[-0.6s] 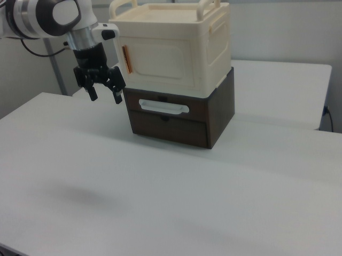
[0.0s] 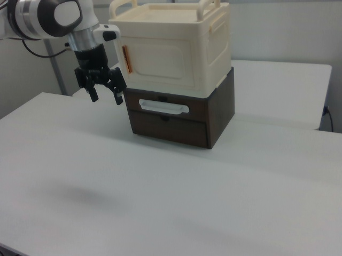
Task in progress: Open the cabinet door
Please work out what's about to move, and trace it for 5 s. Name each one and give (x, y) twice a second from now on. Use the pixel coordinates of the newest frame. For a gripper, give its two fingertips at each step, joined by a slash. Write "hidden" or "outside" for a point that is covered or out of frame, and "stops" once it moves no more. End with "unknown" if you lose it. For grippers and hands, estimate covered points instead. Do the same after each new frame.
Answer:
gripper: (120, 103)/(97, 101) (124, 99)/(102, 97) (136, 76)/(116, 71) (133, 55)/(113, 52) (137, 55)/(119, 53) (131, 55)/(123, 55) (125, 59)/(121, 59) (118, 84)/(106, 84) (115, 59)/(93, 58) (125, 31)/(102, 31) (128, 39)/(106, 39)

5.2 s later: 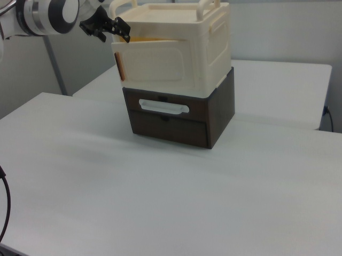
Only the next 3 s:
cream cabinet door with copper handle: (153, 65) (152, 66) (152, 69) (152, 73) (161, 77) (175, 81) (184, 84)
gripper: (128, 40)/(106, 40) (129, 43)/(107, 44) (122, 42)/(98, 44) (121, 49)/(98, 50) (140, 63)/(116, 64) (138, 87)/(113, 85) (135, 99)/(112, 96)

